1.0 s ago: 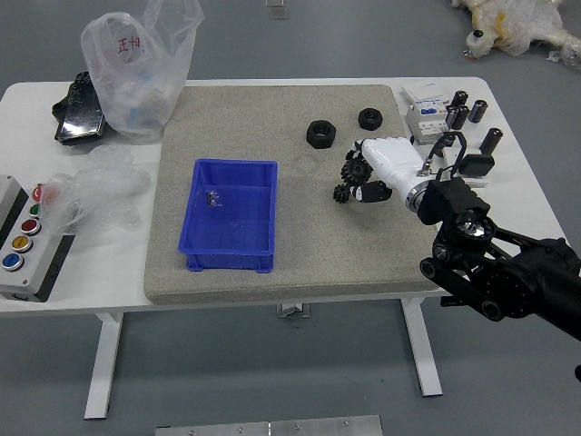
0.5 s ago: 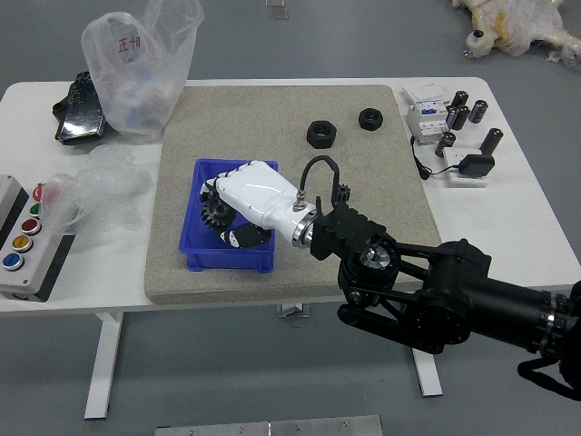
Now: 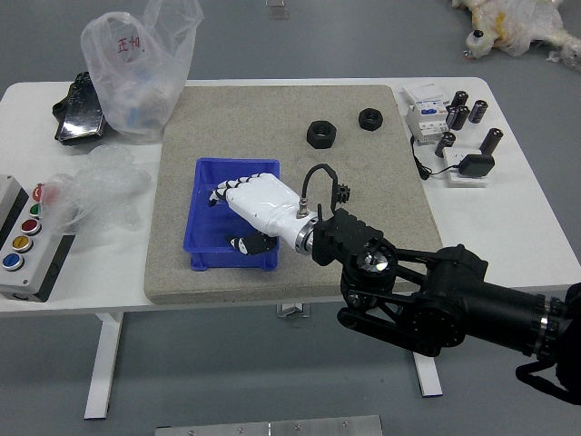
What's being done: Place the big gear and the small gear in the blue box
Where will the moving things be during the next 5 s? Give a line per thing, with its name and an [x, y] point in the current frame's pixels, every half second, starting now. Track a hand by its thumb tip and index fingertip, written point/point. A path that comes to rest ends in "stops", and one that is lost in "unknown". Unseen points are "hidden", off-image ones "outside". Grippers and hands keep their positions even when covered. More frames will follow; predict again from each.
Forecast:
small black gear: [341, 193] [341, 193] [341, 193] [340, 192] [334, 185] [272, 200] [234, 220] [264, 243] stops
white and black robot hand: [226, 239]/[210, 204] [273, 168]/[284, 111] [318, 192]/[331, 150] [328, 204]/[335, 173] [328, 195]/[328, 173] [269, 212]/[263, 192] [229, 225]/[219, 203] [261, 203]/[245, 171] [345, 148]/[339, 122] [437, 130]/[437, 92] [469, 117]/[470, 75]

